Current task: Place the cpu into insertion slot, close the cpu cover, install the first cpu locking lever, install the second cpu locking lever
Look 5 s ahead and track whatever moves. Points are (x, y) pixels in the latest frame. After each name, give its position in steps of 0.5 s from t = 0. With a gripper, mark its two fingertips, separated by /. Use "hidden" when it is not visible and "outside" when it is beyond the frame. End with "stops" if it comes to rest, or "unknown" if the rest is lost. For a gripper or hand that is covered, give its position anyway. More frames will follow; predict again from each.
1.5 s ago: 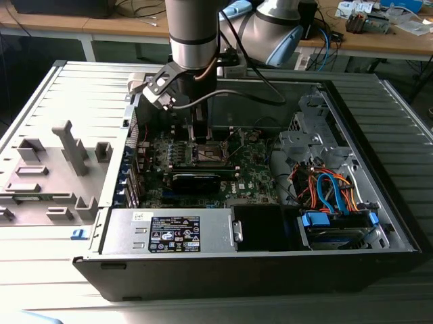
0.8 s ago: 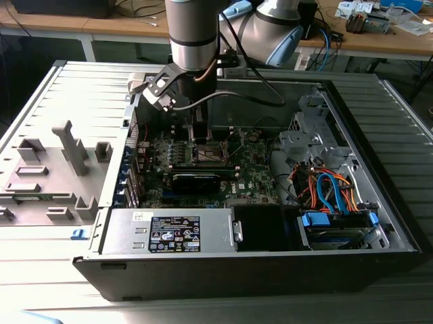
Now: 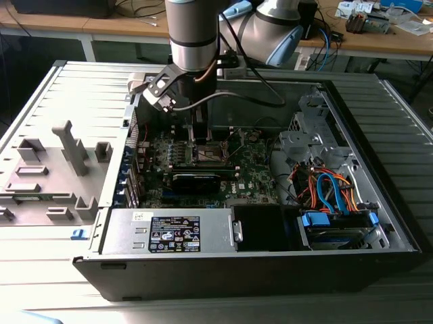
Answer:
square silver CPU: (200, 140) (200, 141) (201, 143) (204, 144) (207, 146) (208, 147) (208, 148) stops
gripper: (201, 144)/(200, 129) (201, 144)/(200, 130) (202, 146)/(200, 132) (204, 147)/(203, 133) (208, 150)/(206, 135) (208, 152)/(207, 138) (209, 154)/(208, 140) (209, 155)/(208, 141) (209, 157)/(208, 143) stops

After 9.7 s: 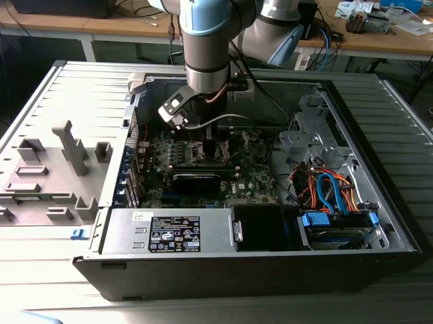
gripper: (210, 158)/(210, 142) (210, 153)/(210, 147) (210, 153)/(210, 153) (210, 154)/(210, 154) (210, 155)/(210, 155) (210, 150)/(210, 150) (211, 143)/(211, 143) (212, 129)/(212, 129) (212, 129)/(212, 129) (217, 130)/(217, 129) (219, 130)/(219, 129)

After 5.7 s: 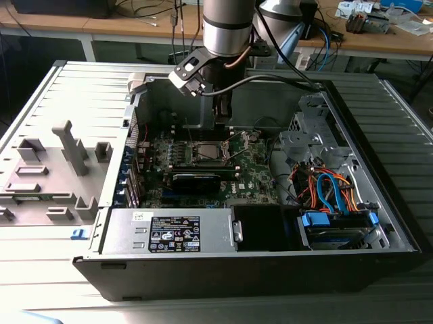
gripper: (219, 130)/(219, 129) (220, 130)/(220, 129) (220, 130)/(220, 129) (223, 130)/(223, 130) (225, 130)/(225, 130) (227, 130)/(226, 130) (229, 130)/(229, 130) (232, 130)/(232, 130) (234, 130)/(234, 130) stops

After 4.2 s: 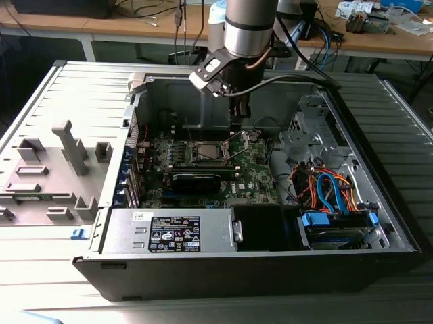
gripper: (235, 130)/(235, 130) (236, 130)/(236, 130) (236, 130)/(236, 130) (237, 130)/(237, 130) (239, 130)/(239, 130) (240, 130)/(240, 130) (241, 130)/(241, 130) (242, 130)/(242, 130) (243, 130)/(243, 130) (245, 130)/(245, 130) (247, 130)/(247, 130)

